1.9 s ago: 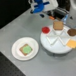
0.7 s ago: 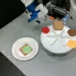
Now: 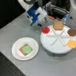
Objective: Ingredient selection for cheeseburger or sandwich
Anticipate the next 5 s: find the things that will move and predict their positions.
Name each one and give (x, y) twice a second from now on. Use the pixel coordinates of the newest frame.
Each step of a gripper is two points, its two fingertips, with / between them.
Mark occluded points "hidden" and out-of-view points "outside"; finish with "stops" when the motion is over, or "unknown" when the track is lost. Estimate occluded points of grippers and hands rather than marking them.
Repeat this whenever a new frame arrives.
red tomato slice: (46, 30) (46, 30) (46, 30) (46, 30) (46, 30) (46, 30) (46, 30) (46, 30) (46, 29) (46, 26) (44, 23)
gripper: (42, 26)/(47, 23) (42, 27)/(47, 23) (43, 28)/(47, 25) (44, 29)/(48, 26) (44, 30)/(48, 26) (44, 30)/(48, 27) (44, 30)/(48, 27) (45, 29)/(46, 28) (45, 28)/(45, 28) (45, 26)/(45, 25) (44, 20)/(44, 20)

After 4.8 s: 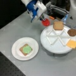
red tomato slice: (46, 22) (41, 25) (37, 28) (30, 32) (25, 38) (25, 43) (25, 45) (24, 46) (24, 47) (23, 47) (22, 47)
gripper: (44, 21)/(45, 21) (42, 19)/(42, 19) (36, 24)/(37, 23) (28, 31)/(28, 31) (23, 36)/(23, 36) (24, 42)/(24, 42) (24, 45)/(24, 45) (24, 45)/(24, 45) (22, 46)/(23, 46) (21, 46)/(22, 46) (21, 46)/(21, 46)

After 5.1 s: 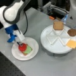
red tomato slice: (23, 47) (24, 47) (24, 46) (24, 46) (25, 47) (28, 50) stops
gripper: (21, 46)/(21, 46) (22, 46)/(23, 46) (22, 45)/(23, 45) (23, 45)/(23, 45) (24, 46)/(24, 46) (23, 46)/(25, 46) (22, 46)/(26, 46) (21, 42)/(25, 42) (22, 34)/(27, 33) (28, 30)/(36, 32) (38, 23)/(46, 27)

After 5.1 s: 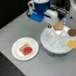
gripper: (40, 23)/(49, 27) (49, 26)/(59, 31) (50, 28)/(61, 32) (51, 31)/(61, 35) (52, 31)/(62, 35) (54, 32)/(63, 36) (53, 32)/(63, 37) (53, 33)/(62, 37) (54, 34)/(63, 38) (54, 35)/(63, 39) (54, 35)/(63, 39)

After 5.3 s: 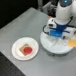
brown bread slice: hidden hidden (50, 27) (48, 28) (47, 29) (47, 29) stops
brown burger patty: (72, 31) hidden hidden hidden hidden hidden hidden hidden (60, 26) stops
yellow cheese slice: (73, 43) (74, 39) (74, 38) (73, 35) (72, 33) (72, 33) (72, 32) stops
gripper: (53, 36)/(63, 38) (53, 37)/(63, 38) (52, 38)/(62, 37) (53, 39)/(63, 37) (53, 40)/(63, 37) (54, 40)/(63, 36) (55, 38)/(64, 35) (56, 34)/(66, 33) (55, 27)/(66, 28) (48, 21)/(58, 22) (43, 18)/(53, 18)

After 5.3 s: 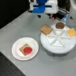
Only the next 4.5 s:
gripper: (41, 18)/(50, 19) (41, 18)/(49, 18) (41, 20)/(49, 19) (41, 23)/(48, 22) (41, 25)/(46, 23) (40, 26)/(45, 23) (41, 27)/(45, 25) (41, 28)/(45, 25) (42, 29)/(46, 26) (43, 29)/(47, 26)

